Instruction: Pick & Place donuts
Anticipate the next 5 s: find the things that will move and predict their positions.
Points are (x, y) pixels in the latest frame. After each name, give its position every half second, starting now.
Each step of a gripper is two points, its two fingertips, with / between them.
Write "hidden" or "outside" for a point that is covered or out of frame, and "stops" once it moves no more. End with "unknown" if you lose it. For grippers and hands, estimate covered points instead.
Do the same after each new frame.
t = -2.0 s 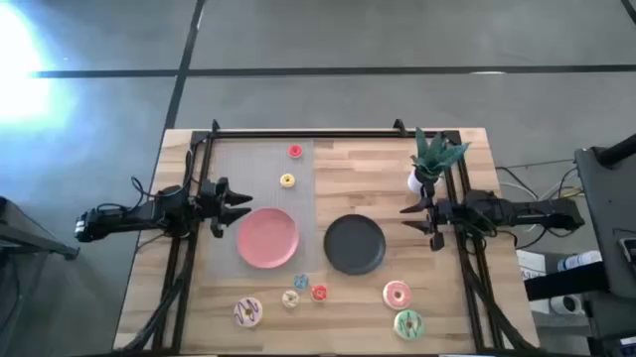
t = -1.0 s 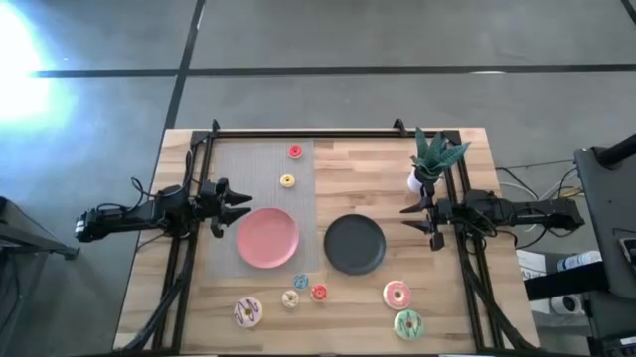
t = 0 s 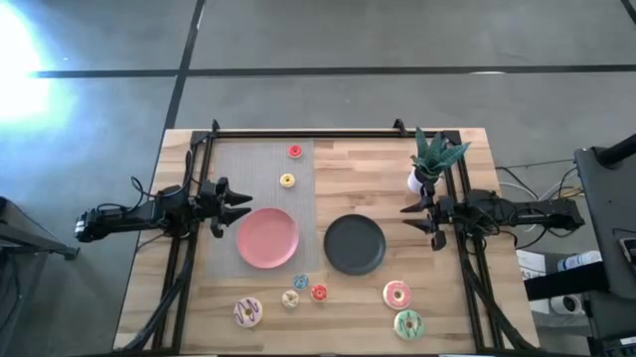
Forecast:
large pink donut: (396, 295) (396, 295) (396, 295) (396, 295) (396, 295) (396, 295) (396, 295) (394, 291) (382, 271) (369, 251) (362, 242)
robot's right gripper: (402, 221)/(400, 213) (401, 203)/(400, 204) (403, 190)/(401, 192) (399, 192)/(398, 193) (391, 213)/(391, 214) (408, 243)/(411, 239) (414, 274)/(420, 265) (400, 293)/(407, 281) (395, 295)/(402, 285) (384, 276)/(384, 275) (361, 247)/(362, 246)

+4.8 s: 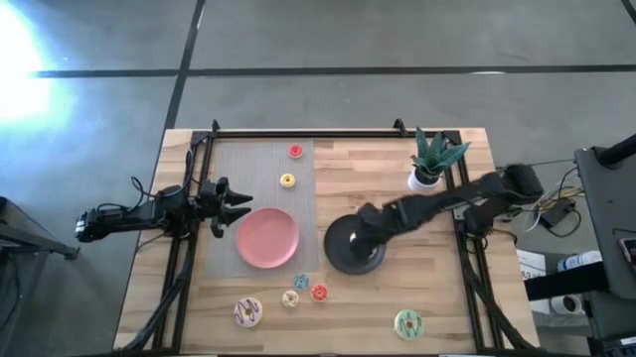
large pink donut: (362, 239) (361, 246) (361, 252) stops
large green striped donut: (408, 324) (408, 324) (408, 324) hidden hidden hidden (377, 252) (359, 231) (353, 229) stops
robot's left gripper: (252, 200)/(252, 209) (252, 200)/(252, 209) (252, 200)/(252, 209) (252, 200)/(252, 209) (252, 200)/(252, 209) (252, 200)/(252, 209) (252, 200)/(252, 209) (252, 200)/(252, 209) (252, 200)/(252, 209) (252, 200)/(252, 209) (250, 191)/(248, 193)
robot's right gripper: (365, 243)/(365, 242) (364, 252)/(365, 251) (364, 258)/(372, 249) (400, 301)/(406, 288) (412, 324)/(419, 312) (412, 325)/(416, 320) (380, 251)/(380, 251) (361, 232)/(365, 228) (356, 232)/(364, 225) (355, 239)/(361, 230) (355, 238)/(360, 229)

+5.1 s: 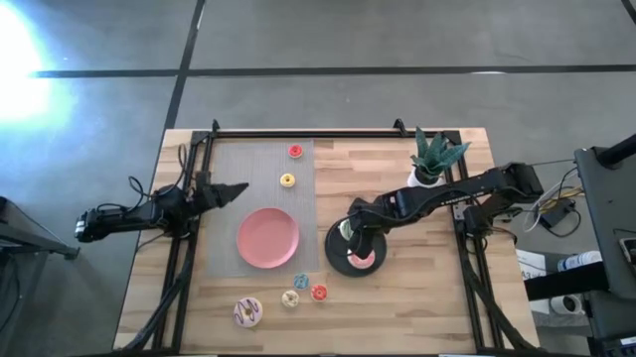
large purple striped donut: (248, 311) (248, 311) (248, 311) (248, 311) (248, 311) (248, 311) (265, 287) (317, 237) (347, 239) (348, 244) (336, 245)
robot's left gripper: (248, 185)/(247, 185) (250, 206)/(250, 209) (241, 262)/(240, 273) (238, 301)/(238, 312) (240, 300)/(243, 311) (246, 303)/(249, 313) (259, 299)/(259, 299) (320, 223)/(320, 223) (352, 237)/(352, 237) (343, 235)/(347, 242) (326, 218)/(329, 227)
robot's right gripper: (355, 238)/(360, 229) (356, 238)/(362, 229) (362, 238)/(366, 228) (362, 234)/(365, 224) (362, 234)/(365, 224) (363, 233)/(366, 223) (377, 215)/(380, 208) (385, 219)/(388, 212) (395, 212)/(399, 205) stops

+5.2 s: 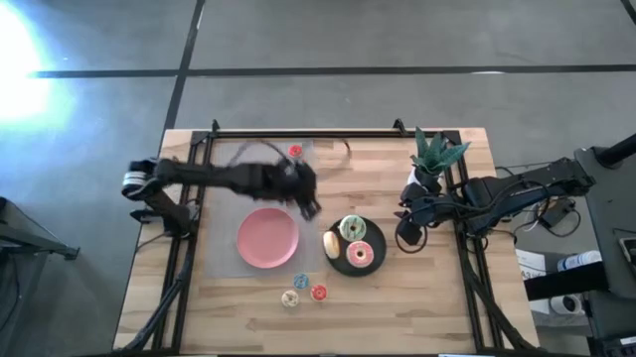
large purple striped donut: (331, 245) (330, 246) (330, 246) (330, 246) (329, 246) (331, 245) (336, 243) (340, 240) (342, 229) (342, 228) (341, 233)
robot's left gripper: (306, 183)/(312, 191) (288, 186)/(292, 193) (310, 220)/(307, 229) (319, 242)/(314, 250) (325, 241)/(320, 249) (326, 244)/(320, 251) (331, 242)/(325, 248) (334, 241)/(334, 241) (332, 230)/(332, 230) stops
robot's right gripper: (395, 214)/(399, 207) (392, 216)/(396, 210) (387, 223)/(391, 217) stops

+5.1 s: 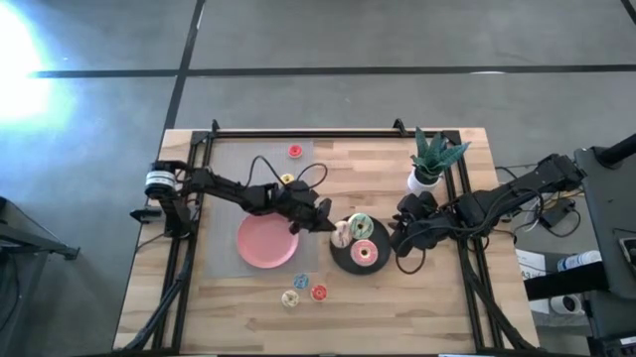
large pink donut: (364, 253) (364, 253) (367, 253) (375, 253) (375, 253) (381, 252) stops
large purple striped donut: (341, 234) (339, 244) (349, 242) (350, 245) (359, 243) (363, 247) stops
black plate: (360, 245) (360, 245) (362, 245) (368, 246) (369, 246) (373, 248) stops
robot's left gripper: (336, 229)/(336, 229) (334, 238)/(334, 238) (344, 238)/(344, 238) (342, 240)/(342, 240) (351, 238)/(351, 238) (357, 242)/(357, 242) (351, 242)/(354, 242) (346, 228)/(351, 231) (306, 174)/(312, 179) (280, 143)/(286, 146) (290, 144)/(295, 147)

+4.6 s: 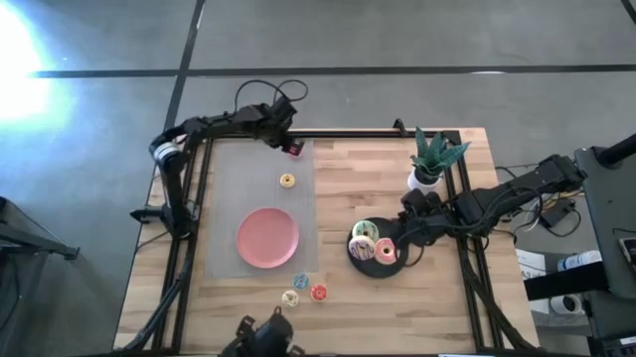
small red donut: (295, 151) (295, 151) (292, 153) (276, 184) (258, 212) (255, 223) (251, 226) (248, 223) stops
robot's left gripper: (283, 144)/(289, 147) (290, 144)/(296, 148) (288, 150)/(290, 152) (286, 150)/(286, 150) (257, 212)/(257, 212) (247, 226)/(248, 226) (243, 219)/(249, 224) stops
robot's right gripper: (393, 220)/(397, 216) (392, 218)/(397, 215) (393, 218)/(398, 214) (393, 218)/(398, 214) (391, 213)/(396, 208) (384, 213)/(389, 209) (384, 212)/(388, 207) (363, 213)/(367, 209) (308, 220)/(309, 219) (266, 227)/(267, 227) (254, 223)/(254, 223)

